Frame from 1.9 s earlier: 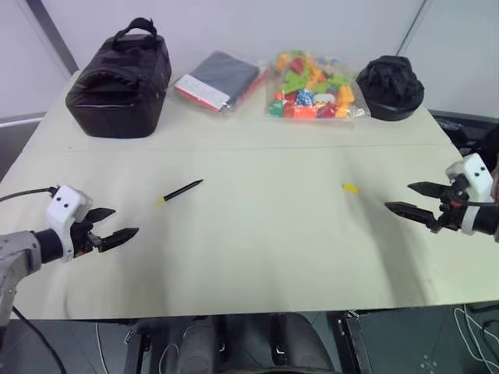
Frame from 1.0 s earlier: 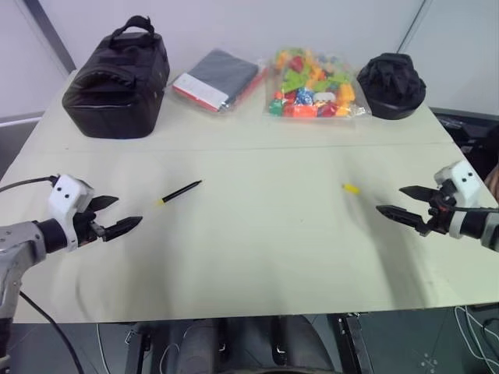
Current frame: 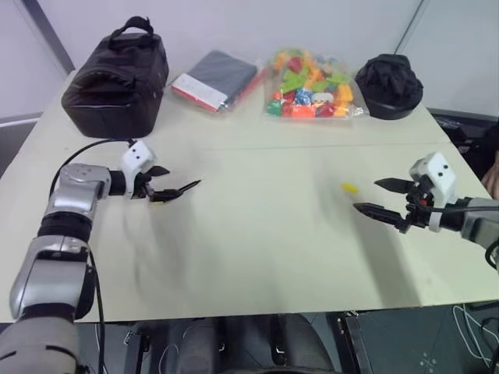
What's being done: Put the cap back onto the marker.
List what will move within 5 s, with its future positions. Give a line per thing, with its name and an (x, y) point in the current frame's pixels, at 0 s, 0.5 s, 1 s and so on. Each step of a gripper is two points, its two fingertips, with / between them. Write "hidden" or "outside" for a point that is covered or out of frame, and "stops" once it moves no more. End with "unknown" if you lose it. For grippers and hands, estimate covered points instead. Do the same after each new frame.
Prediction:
black marker: (180, 192) (180, 192) (180, 192) (186, 190) (214, 167) (230, 163) (228, 165) (225, 166) (225, 165) (218, 167) (239, 164)
yellow marker cap: (351, 189) (351, 189) (351, 189) (351, 189) (351, 189) (351, 189) (351, 189) (351, 189) (350, 189) (347, 164) (317, 170)
left gripper: (170, 171)/(183, 192) (182, 175)/(193, 198) (188, 173)/(199, 196) (196, 185)/(199, 189) (224, 162)/(226, 167) (241, 158)/(243, 163) (239, 162)/(241, 167) (237, 162)/(238, 168) (236, 161)/(238, 167) (229, 166)/(230, 171) (250, 164)/(251, 168)
right gripper: (373, 182)/(352, 204) (351, 185)/(335, 213) (349, 188)/(334, 217) (351, 194)/(336, 222) (376, 180)/(357, 205) (369, 181)/(351, 201) (358, 180)/(342, 197) (354, 183)/(342, 195) (351, 188)/(346, 192) (347, 161)/(343, 168) (317, 167)/(313, 174)

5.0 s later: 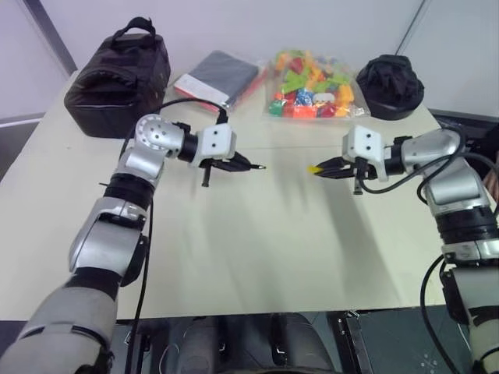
black marker: (239, 164) (253, 161) (256, 162) (258, 163) (257, 167) (253, 170) (253, 168) (254, 167) (254, 167) stops
yellow marker cap: (317, 170) (304, 171) (298, 169) (293, 167) (287, 170) (281, 174) (280, 172) (280, 169) stops
left gripper: (250, 164)/(251, 168) (263, 160)/(263, 164) (265, 161)/(265, 165) (267, 162)/(267, 166) (267, 166)/(267, 170) (263, 170)/(263, 175) (264, 168)/(264, 172) (265, 166)/(265, 171) (266, 166)/(266, 171) stops
right gripper: (317, 167)/(313, 174) (303, 168)/(300, 175) (298, 166)/(296, 174) (293, 164)/(291, 172) (286, 167)/(284, 175) (280, 170)/(278, 177) (279, 168)/(278, 175) (279, 165)/(278, 173) (280, 165)/(278, 173) (281, 164)/(279, 173) (281, 161)/(278, 175)

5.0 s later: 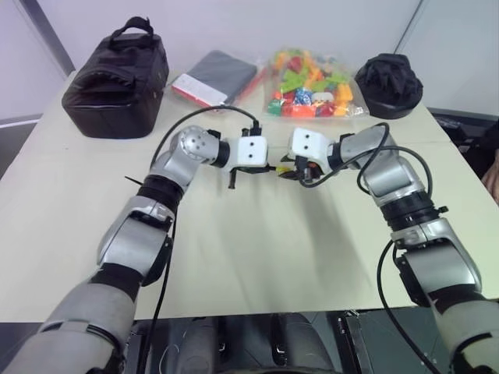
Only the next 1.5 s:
black marker: (258, 168) (255, 168) (179, 168) (179, 192)
yellow marker cap: (284, 169) (279, 168) (194, 148) (198, 180)
left gripper: (270, 166)/(270, 171) (264, 165)/(264, 170) (185, 158)/(189, 161) (178, 170)/(205, 180)
right gripper: (281, 161)/(278, 175) (300, 140)/(292, 172) (376, 133)/(346, 147) (371, 143)/(341, 153)

